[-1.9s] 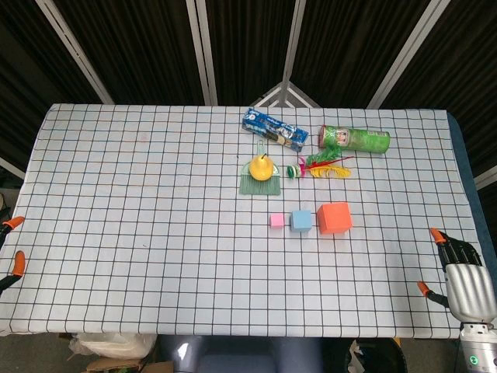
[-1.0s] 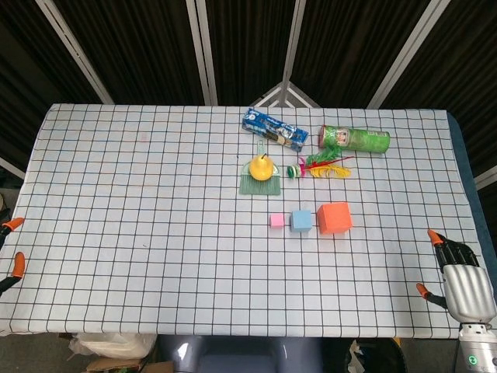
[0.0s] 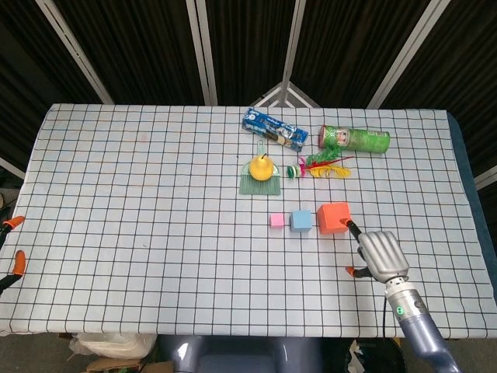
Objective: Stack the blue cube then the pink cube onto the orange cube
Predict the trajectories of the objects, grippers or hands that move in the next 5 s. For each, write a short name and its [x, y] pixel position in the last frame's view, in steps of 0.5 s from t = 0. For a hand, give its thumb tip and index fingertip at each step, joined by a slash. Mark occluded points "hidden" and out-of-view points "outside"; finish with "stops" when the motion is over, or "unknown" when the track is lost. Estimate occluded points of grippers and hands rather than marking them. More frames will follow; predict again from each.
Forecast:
blue cube: [301, 221] [301, 221] [301, 221] [301, 221] [301, 221] [301, 221] [301, 221] [301, 221] [299, 221] [301, 215] [314, 213]
right hand: [347, 269]/[342, 221] [315, 254]/[314, 210] [299, 245]/[303, 204] [292, 240]/[296, 202] [292, 240]/[294, 203] [299, 237]/[299, 204] [301, 234]/[300, 206] [299, 231]/[299, 208] [297, 229]/[297, 209] [298, 224]/[299, 203] [312, 223]/[312, 201]

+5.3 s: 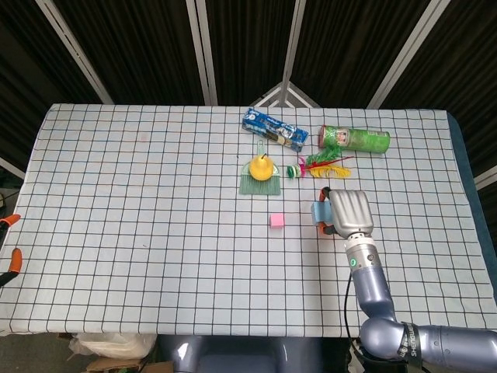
blue cube: [323, 213] [330, 211] [333, 211] [337, 210] [338, 210] [338, 211] [339, 211] [339, 210] [339, 209] [339, 210] hidden
right hand: [322, 223]/[322, 200] [328, 221]/[328, 198] [332, 221]/[332, 198] [335, 219]/[335, 198] [336, 219]/[336, 197] [337, 219]/[337, 198] [337, 220]/[337, 199] [338, 219]/[337, 193] [339, 218]/[336, 184] [338, 223]/[334, 184] [317, 224]/[313, 183]

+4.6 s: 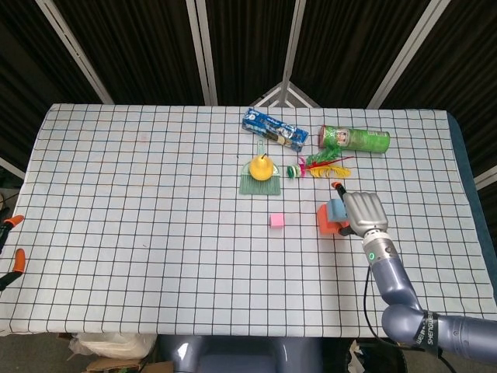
pink cube: [276, 221] [276, 221] [276, 221] [276, 221] [276, 221] [277, 222] [277, 224] [276, 224] [274, 220] [297, 205] [321, 205]
right hand: [338, 225]/[333, 185] [312, 224]/[308, 182] [281, 236]/[276, 195] [274, 239]/[269, 203] [277, 237]/[274, 207] [279, 235]/[276, 212] [279, 232]/[277, 215] [276, 231]/[276, 215] [274, 228]/[274, 211] [297, 214]/[297, 196] [321, 214]/[321, 196]

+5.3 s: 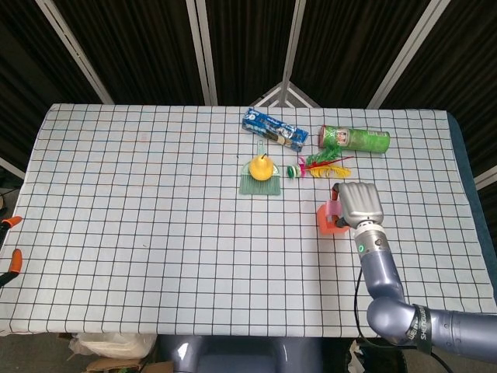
pink cube: [334, 208] [342, 203] [345, 203] [341, 204] [342, 206] [343, 206] [344, 206] [345, 203] [344, 200] stops
right hand: [335, 217]/[334, 199] [342, 211]/[343, 194] [346, 211]/[346, 194] [343, 212]/[342, 195] [344, 213]/[342, 197] [345, 213]/[344, 197] [347, 213]/[344, 193] [351, 213]/[344, 174] [351, 208]/[343, 181] [348, 204]/[343, 186] [348, 205]/[344, 188]

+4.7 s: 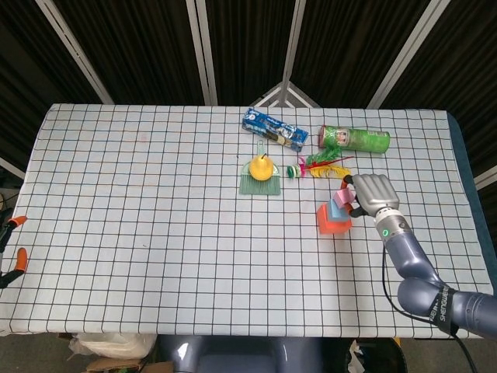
right hand: [347, 204]/[343, 187] [349, 205]/[345, 188] [346, 209]/[343, 192] [343, 211]/[342, 194] [345, 210]/[345, 194] [348, 211]/[347, 195] [348, 212]/[348, 195] [347, 211]/[348, 195] [347, 211]/[348, 195] [347, 214]/[348, 192] [351, 226]/[351, 180]

